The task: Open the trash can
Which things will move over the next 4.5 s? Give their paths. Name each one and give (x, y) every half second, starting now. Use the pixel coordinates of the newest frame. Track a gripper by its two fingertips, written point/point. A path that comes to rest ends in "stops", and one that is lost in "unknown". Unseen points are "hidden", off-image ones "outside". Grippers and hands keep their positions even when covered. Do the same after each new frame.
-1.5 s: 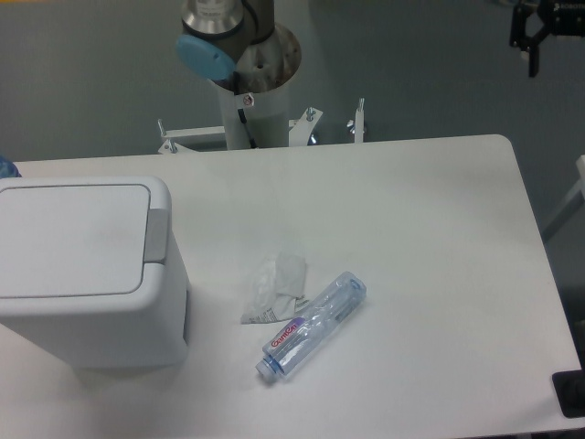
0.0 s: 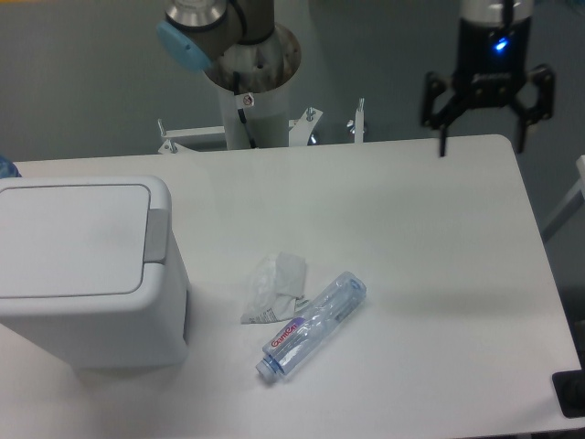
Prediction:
white trash can lid: (71, 240) (71, 240) (71, 240) (71, 240) (71, 240) (71, 240) (70, 238) (57, 228) (4, 224) (4, 224)
gripper: (516, 149)/(445, 154) (453, 178)/(384, 185) (376, 209)/(309, 213) (308, 221)/(241, 221) (259, 229)/(190, 225) (232, 242)/(163, 235) (225, 248)/(156, 241) (226, 250)/(158, 243) (231, 251)/(163, 245) (231, 250)/(162, 244)

